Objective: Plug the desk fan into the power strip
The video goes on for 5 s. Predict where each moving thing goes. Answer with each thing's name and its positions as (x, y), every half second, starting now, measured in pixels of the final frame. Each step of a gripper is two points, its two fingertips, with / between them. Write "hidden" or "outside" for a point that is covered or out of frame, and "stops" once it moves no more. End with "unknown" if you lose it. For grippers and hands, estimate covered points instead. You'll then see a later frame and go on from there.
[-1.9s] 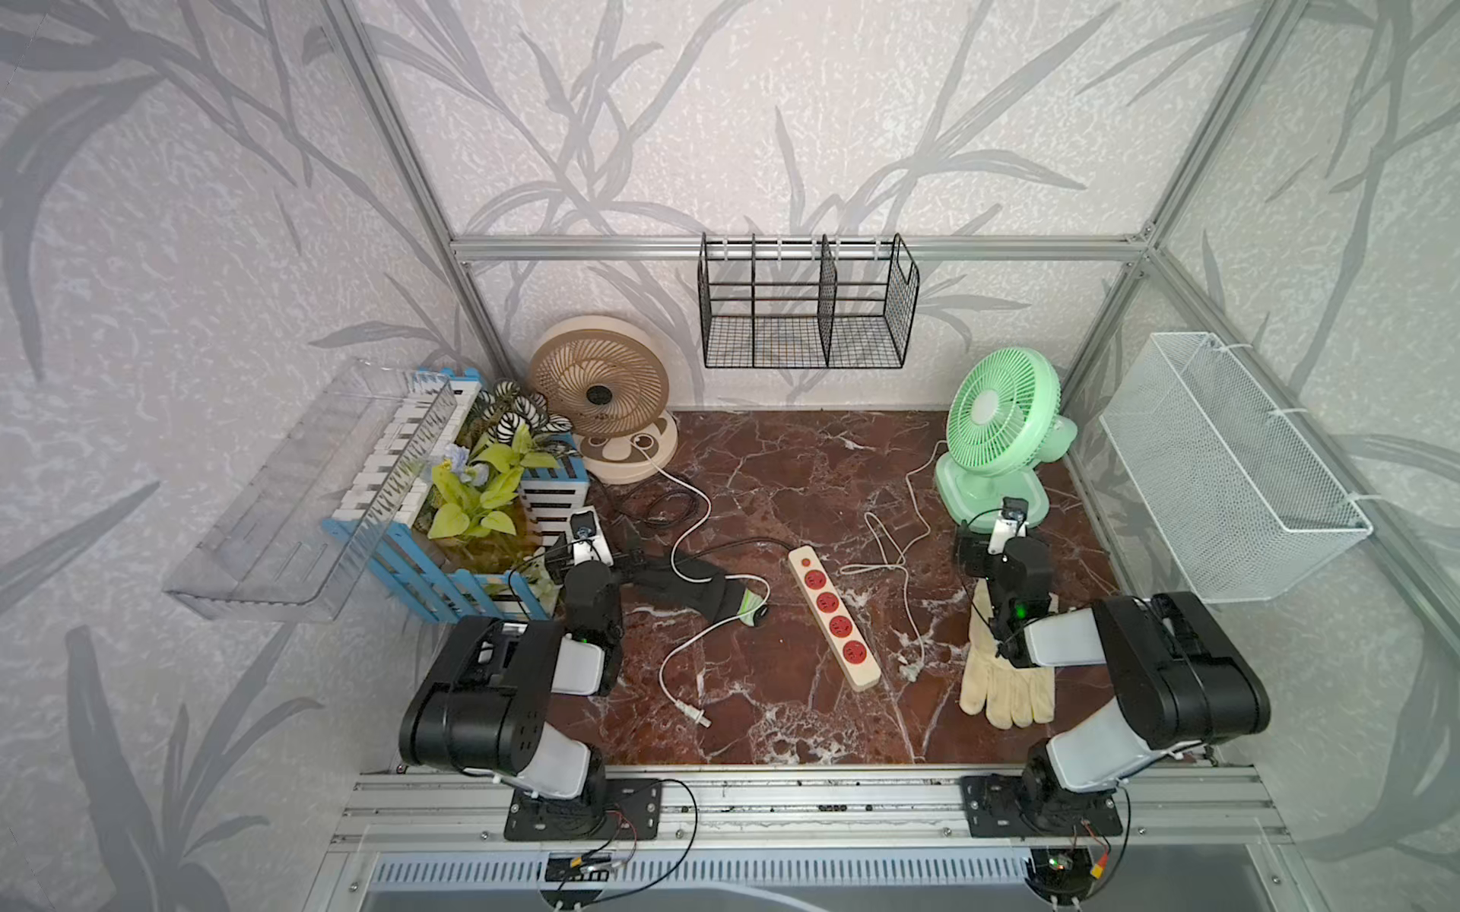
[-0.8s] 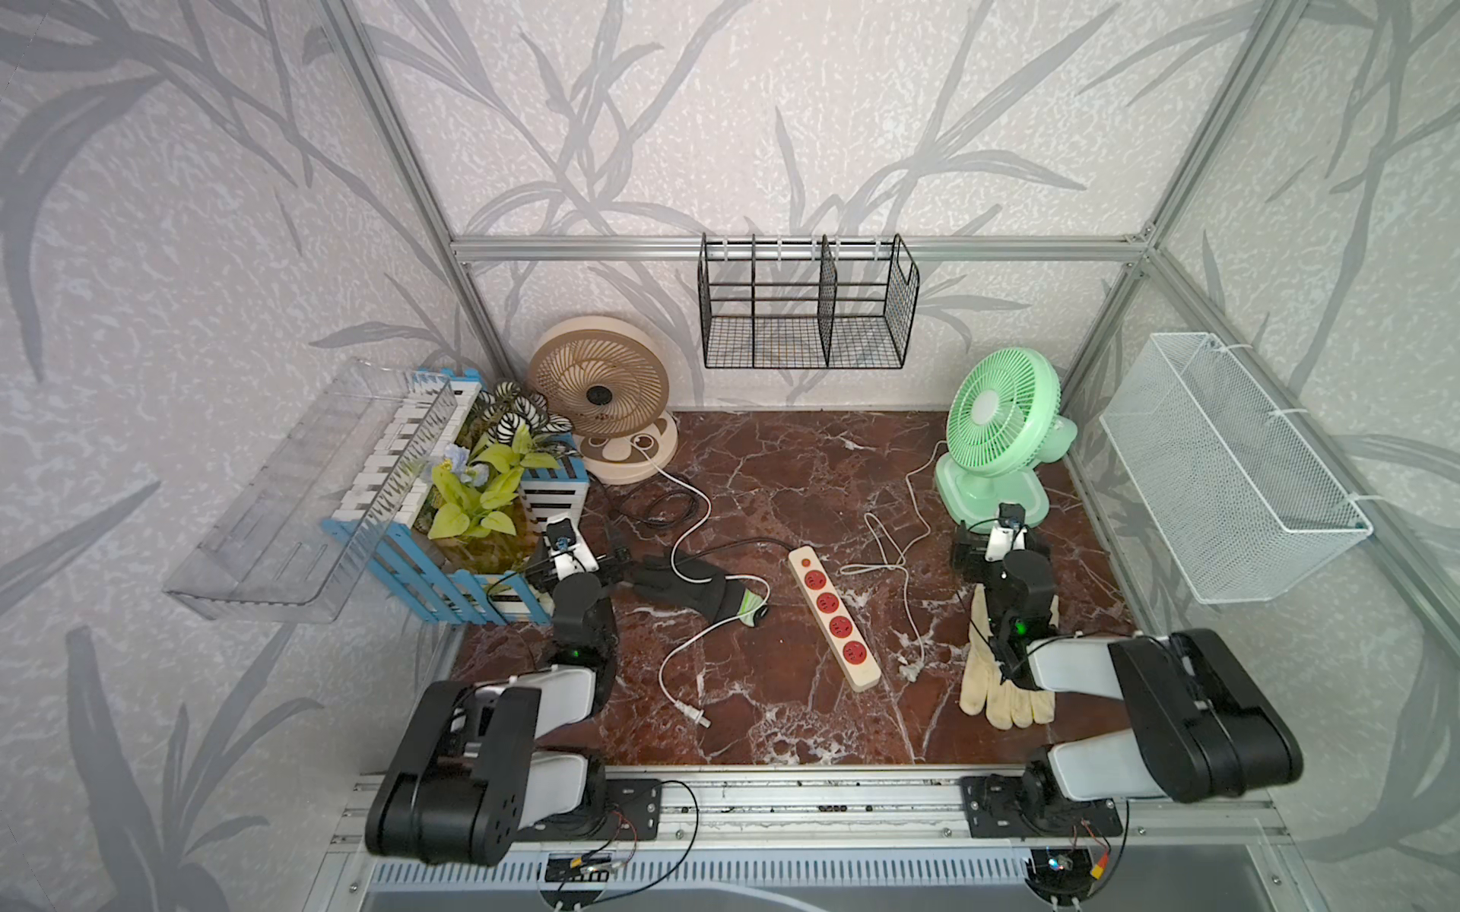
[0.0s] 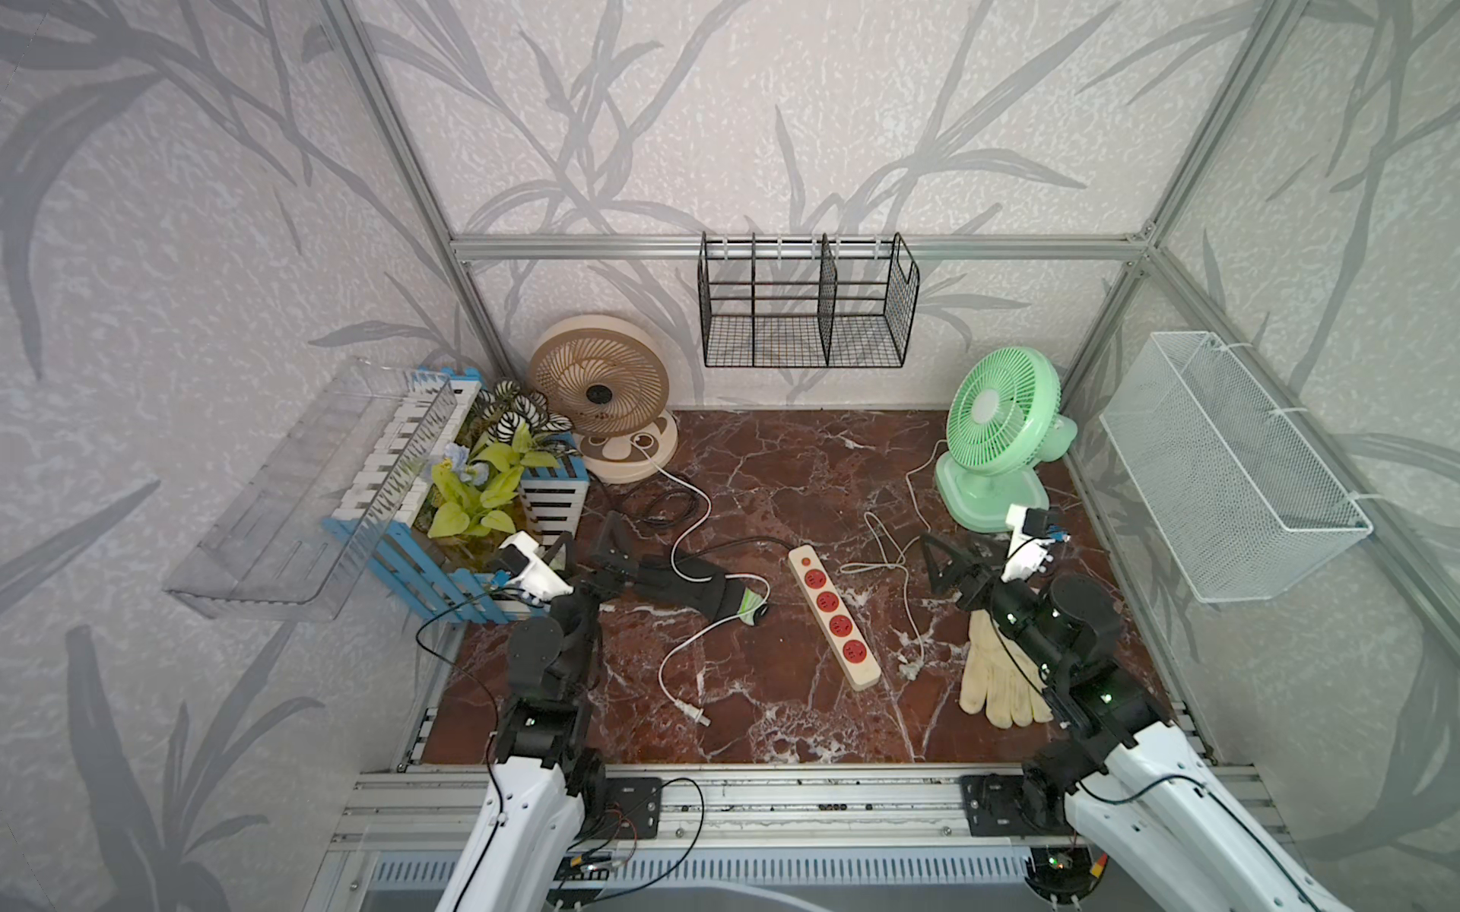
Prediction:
beige fan's white plug: (693, 714) (693, 714) (693, 714) (693, 714) (700, 706) (719, 682) (749, 633) (774, 613) (777, 611) (782, 614) (790, 616)
robot's left gripper: (571, 535)/(617, 516) (633, 575)/(667, 553) (651, 611)/(697, 586) (650, 662)/(692, 636) (657, 676)/(681, 661) (676, 654)/(678, 653) (720, 588)/(723, 587) (756, 551)/(759, 551) (759, 556)/(762, 556) (767, 560)/(770, 560) (771, 564)/(774, 564)
robot's right gripper: (923, 535)/(965, 534) (892, 570)/(933, 572) (829, 634)/(876, 616) (824, 646)/(873, 622) (825, 638)/(874, 615) (822, 637)/(871, 615) (812, 633)/(854, 603) (786, 628)/(809, 603) (775, 617)/(793, 597) (763, 598)/(778, 582) (769, 605)/(781, 592)

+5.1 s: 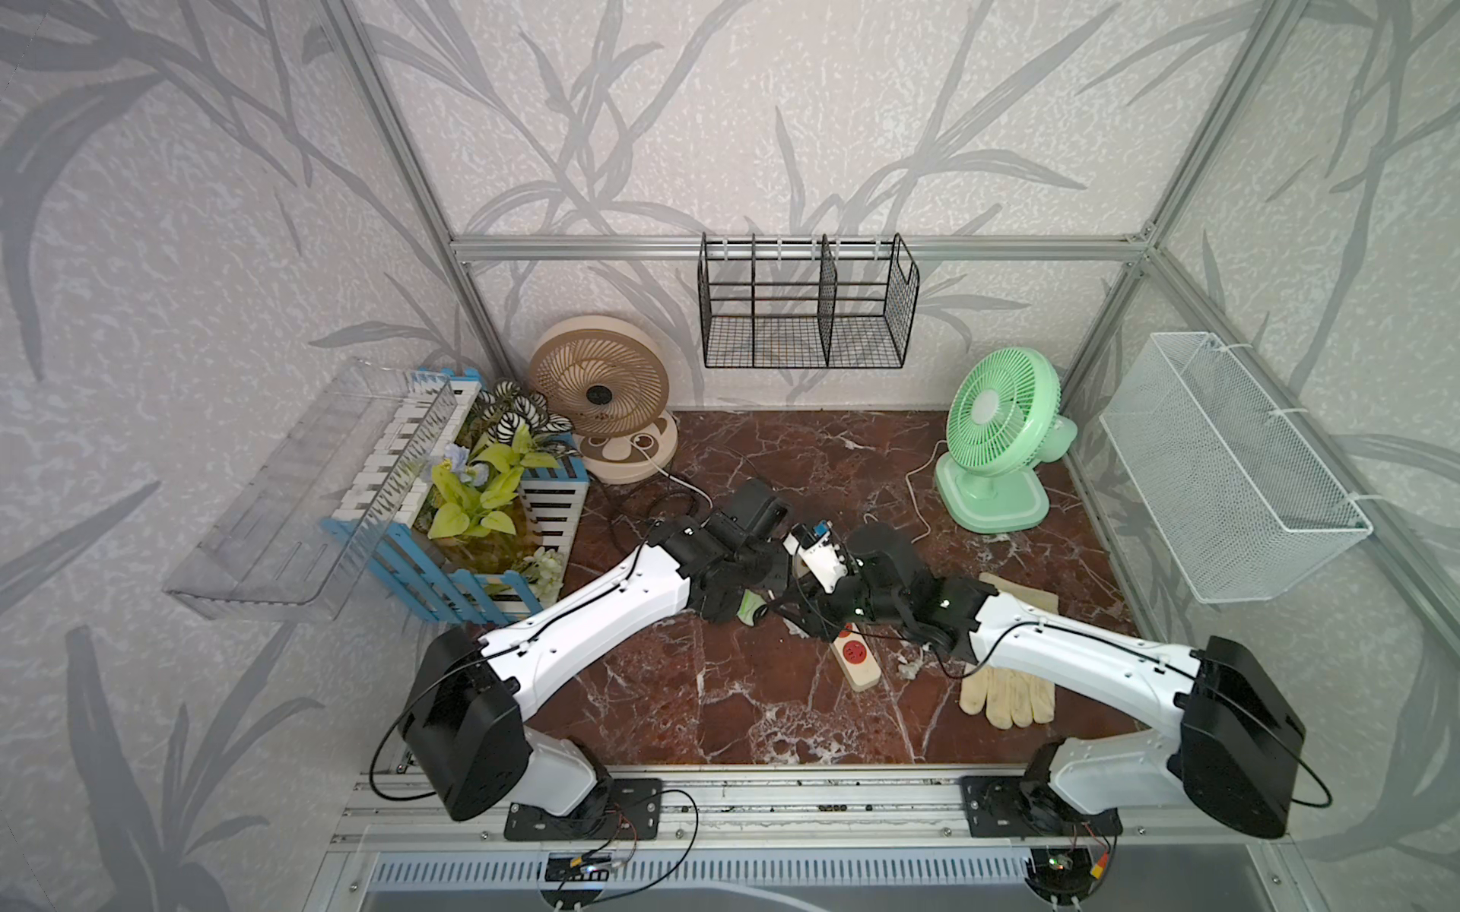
beige fan's white plug: (792, 616) (798, 604) (797, 605) (796, 604) (814, 589) (860, 552) (860, 560) (863, 585) (842, 598) stops
robot's left gripper: (774, 564)/(777, 565) (773, 550)/(776, 550) (777, 549)/(780, 549) (778, 551)/(781, 551) (743, 556)/(800, 553) (726, 560)/(781, 559) (777, 533)/(832, 542) (795, 509)/(798, 509) (803, 507)/(806, 508) (816, 521)/(819, 523) (830, 536)/(832, 538)
robot's right gripper: (772, 607)/(784, 594) (790, 621)/(805, 608) (792, 620)/(814, 599) (783, 613)/(795, 601) (799, 600)/(806, 594) (844, 562)/(851, 560) (845, 569)/(850, 568) (850, 596)/(855, 595) (833, 623)/(852, 612) (832, 614)/(857, 590) (828, 619)/(847, 591)

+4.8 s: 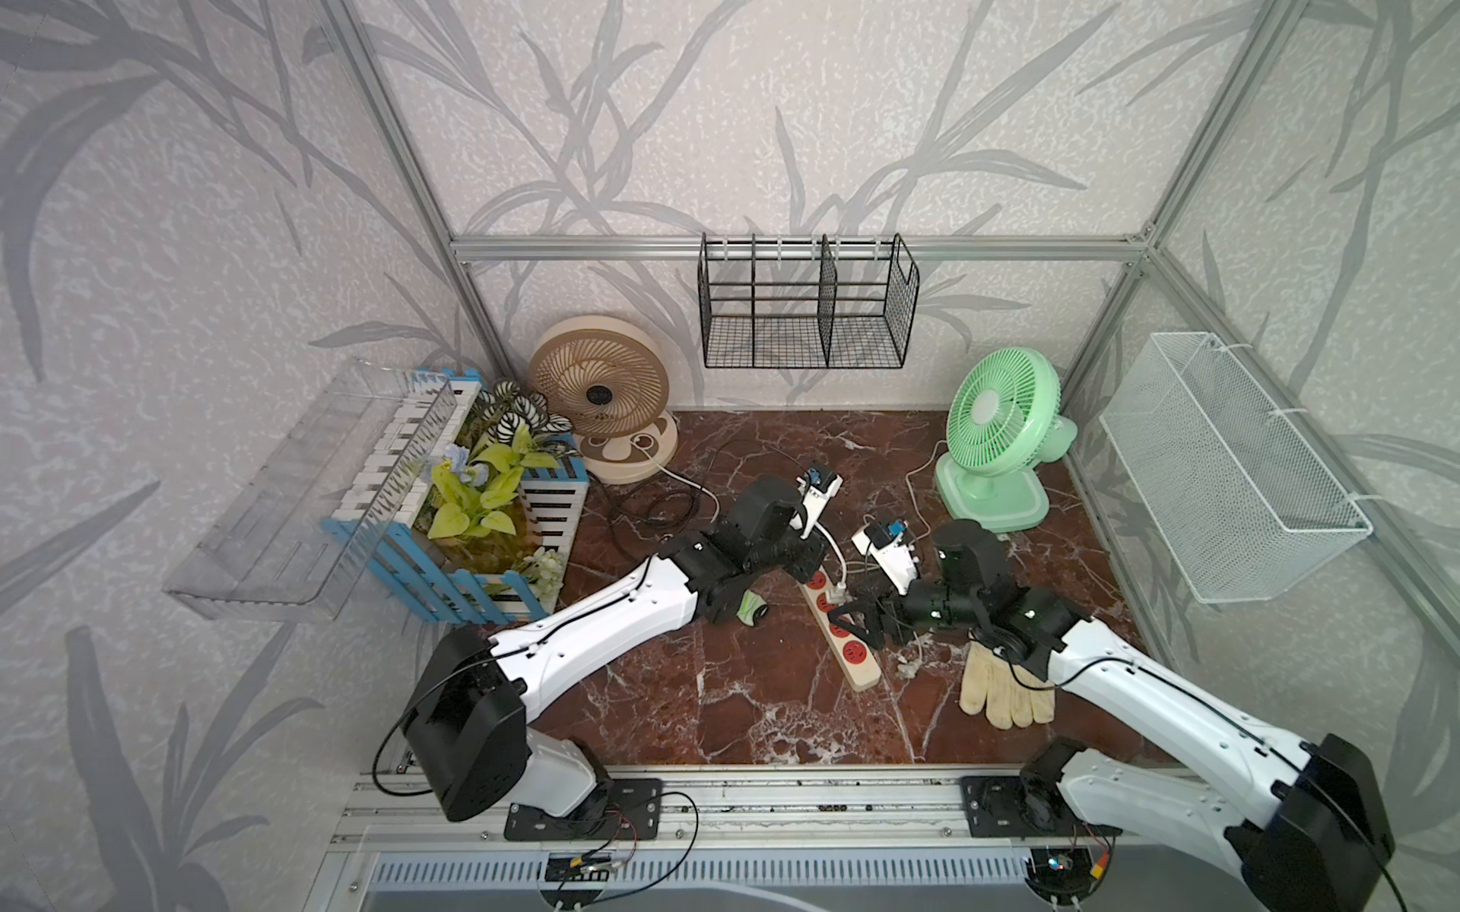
robot's left gripper: (825, 530)/(828, 532) (830, 545)/(832, 547) (831, 549)/(833, 551) (828, 552)/(830, 554) (785, 531)/(832, 564) (775, 548)/(827, 577) (786, 528)/(789, 529) (776, 519)/(778, 520) (775, 528)/(777, 529) stops
robot's right gripper: (829, 616)/(850, 590) (826, 616)/(842, 588) (822, 611)/(834, 586) (821, 609)/(822, 605) (827, 605)/(830, 600) (835, 561)/(839, 557) (836, 577)/(840, 575) stops

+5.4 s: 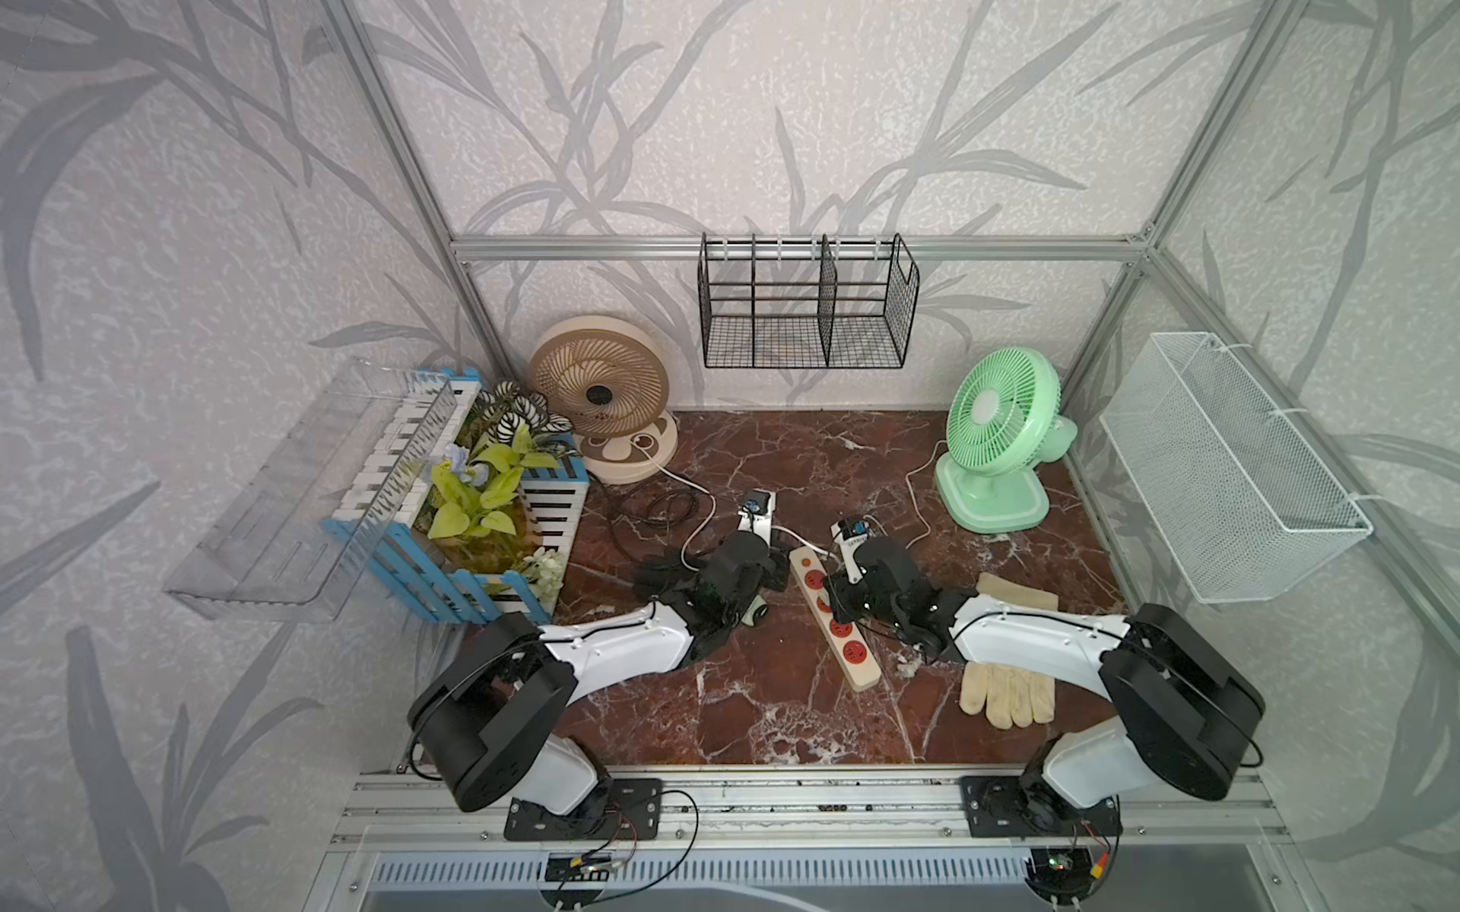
robot's right gripper: (825, 582)/(831, 580) (825, 587)/(830, 585) (823, 591)/(828, 589) (826, 604)/(832, 602) (824, 604)/(830, 602) (833, 634)/(848, 627) (839, 627)/(857, 619) (826, 620)/(841, 613) stops

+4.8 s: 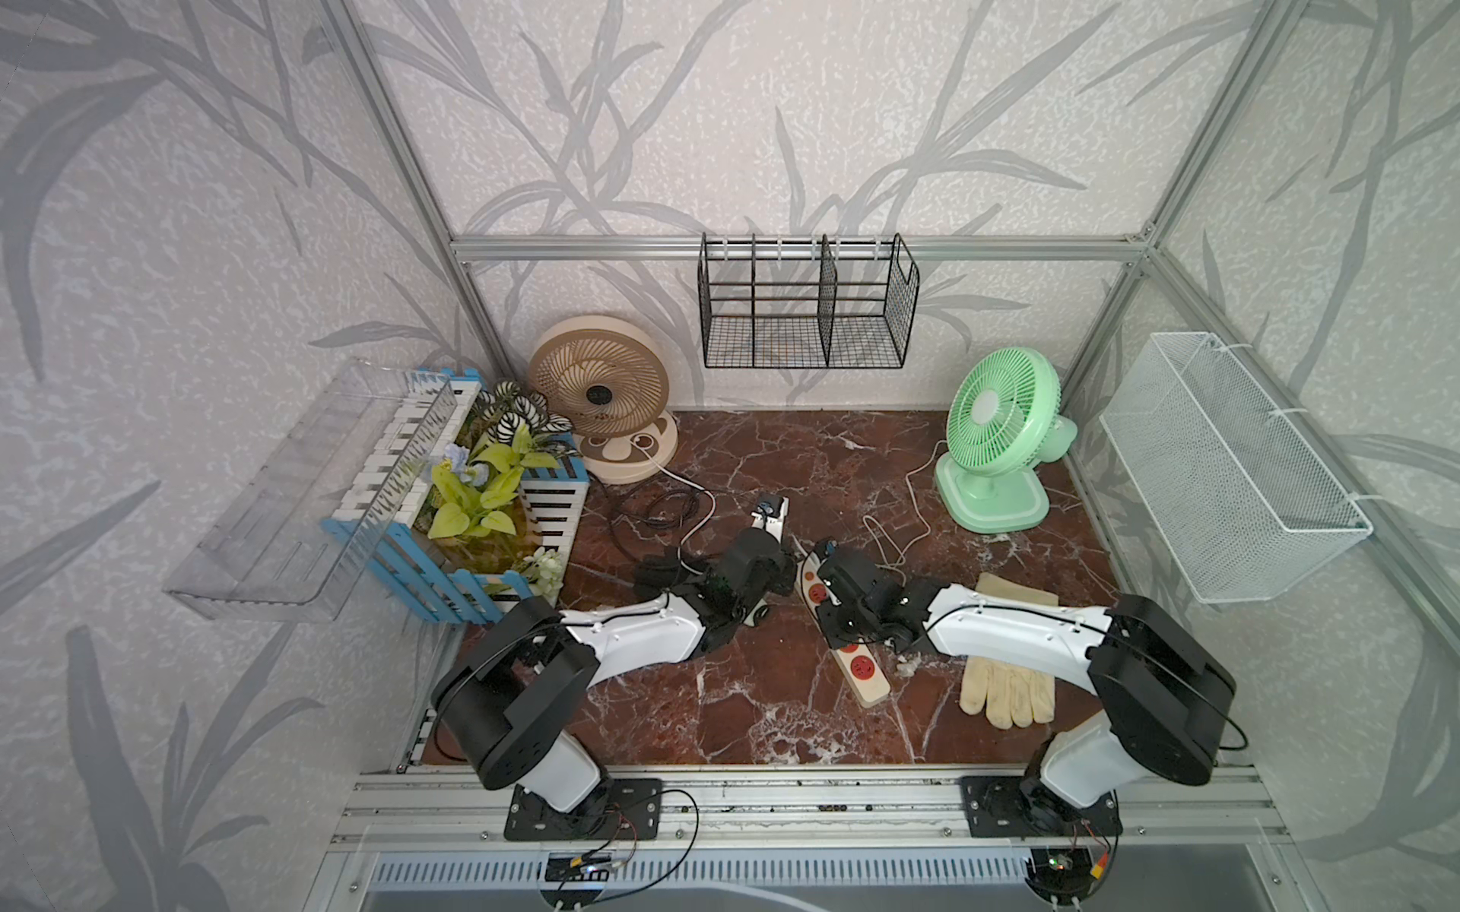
cream power strip with red sockets: (839, 632) (846, 634) (846, 634) (848, 636) (848, 636) (847, 634) (816, 593) (806, 578) stops
robot's left gripper: (781, 539)/(791, 542) (784, 541)/(795, 544) (784, 542)/(796, 546) (781, 541)/(799, 547) (780, 541)/(800, 547) (780, 541)/(800, 547) (775, 538)/(796, 544) (756, 533)/(784, 539) (735, 526)/(793, 536) stops
robot's right gripper: (824, 614)/(834, 610) (832, 620)/(841, 616) (832, 621)/(841, 618) (840, 628)/(874, 616) (873, 688)/(909, 676) (880, 719)/(904, 714) (834, 667)/(851, 665) (825, 650)/(850, 647) (892, 624)/(944, 636) (921, 639)/(954, 665) (907, 653)/(930, 679)

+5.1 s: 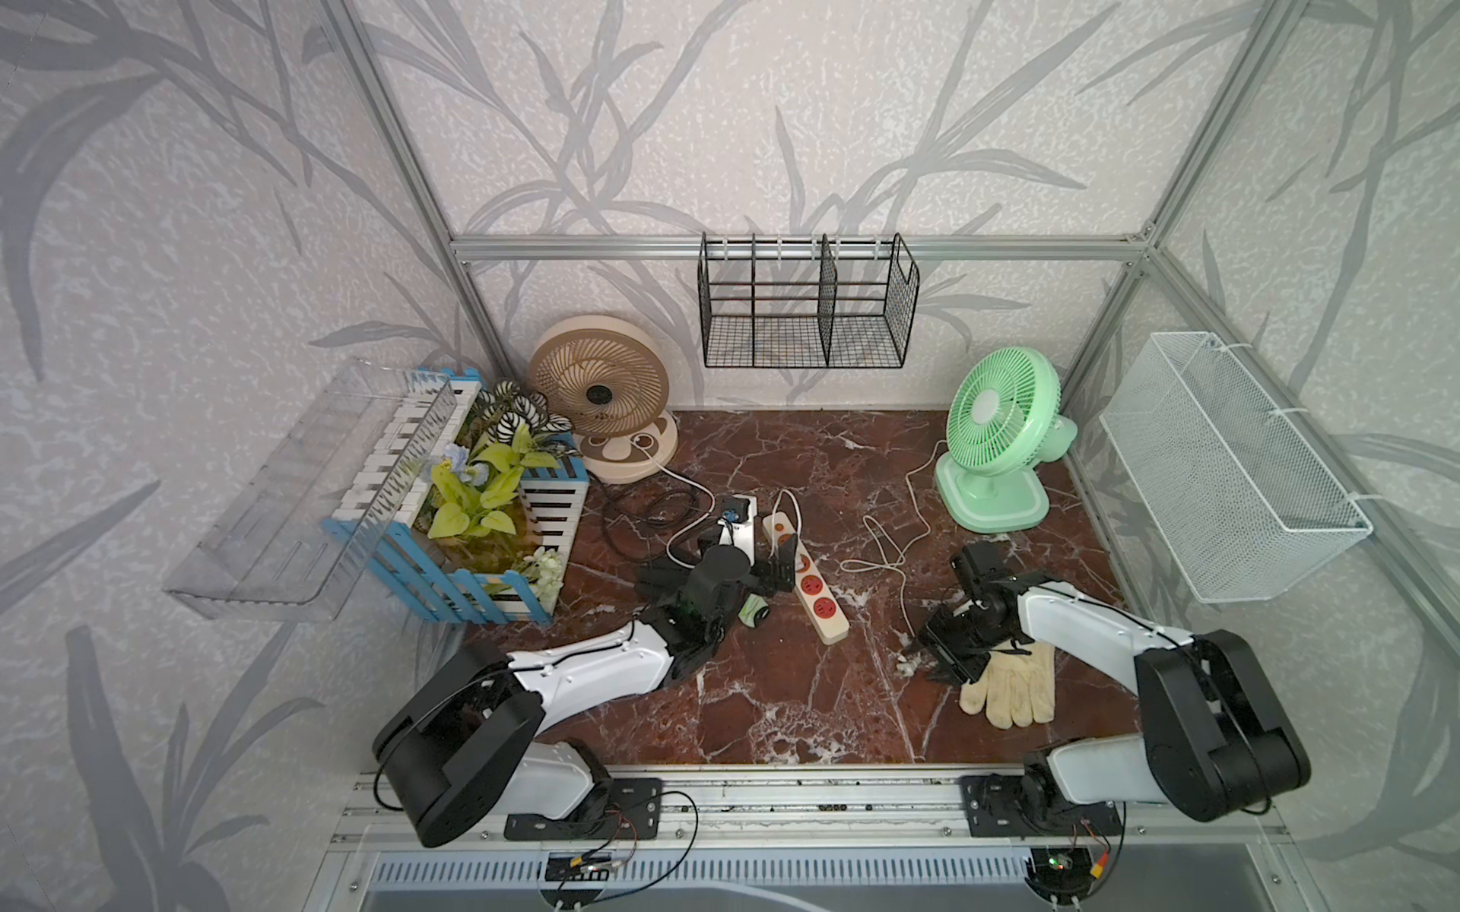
green fan's white plug: (912, 666) (908, 661) (904, 631) (877, 625) (881, 614) (885, 622) (886, 624) (890, 622) (890, 616) (892, 632) (877, 622)
robot's left gripper: (738, 528)/(795, 539) (738, 528)/(796, 539) (744, 530)/(801, 543) (805, 538)/(851, 557) (854, 559)/(872, 558) (868, 545)/(873, 544) (865, 549)/(882, 545) (868, 547)/(888, 542) (873, 561)/(889, 556) (887, 542)/(889, 542) (889, 550)/(891, 549)
robot's right gripper: (905, 655)/(925, 678) (898, 663)/(906, 673) (890, 613)/(898, 619) (867, 617)/(875, 615) (873, 612)/(881, 609) (876, 628)/(883, 624) (878, 633)/(885, 630) (880, 630)/(888, 627) (882, 624)/(890, 621) (881, 638)/(891, 635) (879, 631)/(899, 629)

